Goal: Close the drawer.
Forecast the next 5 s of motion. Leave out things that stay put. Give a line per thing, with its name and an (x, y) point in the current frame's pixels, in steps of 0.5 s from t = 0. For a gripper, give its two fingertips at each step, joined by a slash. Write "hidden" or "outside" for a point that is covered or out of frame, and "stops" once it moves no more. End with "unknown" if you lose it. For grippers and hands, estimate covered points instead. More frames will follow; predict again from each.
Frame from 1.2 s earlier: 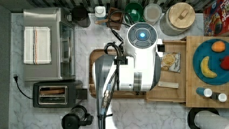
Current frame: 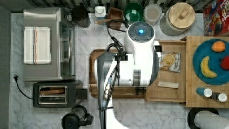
wooden drawer with black handle: (166, 71) (166, 71) (166, 71) (166, 71) (166, 71) (167, 71) (170, 71) (176, 71) (188, 71) (202, 71) (204, 71)
small bag of chips: (165, 61) (165, 61) (165, 61) (165, 61) (165, 61) (167, 61) (170, 61) (176, 61) (181, 62) hidden hidden
slim beige packet: (168, 85) (168, 85) (168, 85) (168, 85) (168, 85) (170, 85) (173, 85) (179, 85) (184, 85) hidden hidden
gripper: (138, 69)/(127, 61) (127, 70)/(113, 65) (117, 66)/(111, 66) (120, 69)/(117, 69) (125, 72)/(122, 72) (136, 76)/(133, 76) (141, 69)/(138, 69) (146, 68)/(143, 69) (159, 69)/(156, 70) (175, 69)/(172, 70) (176, 69)/(173, 69)

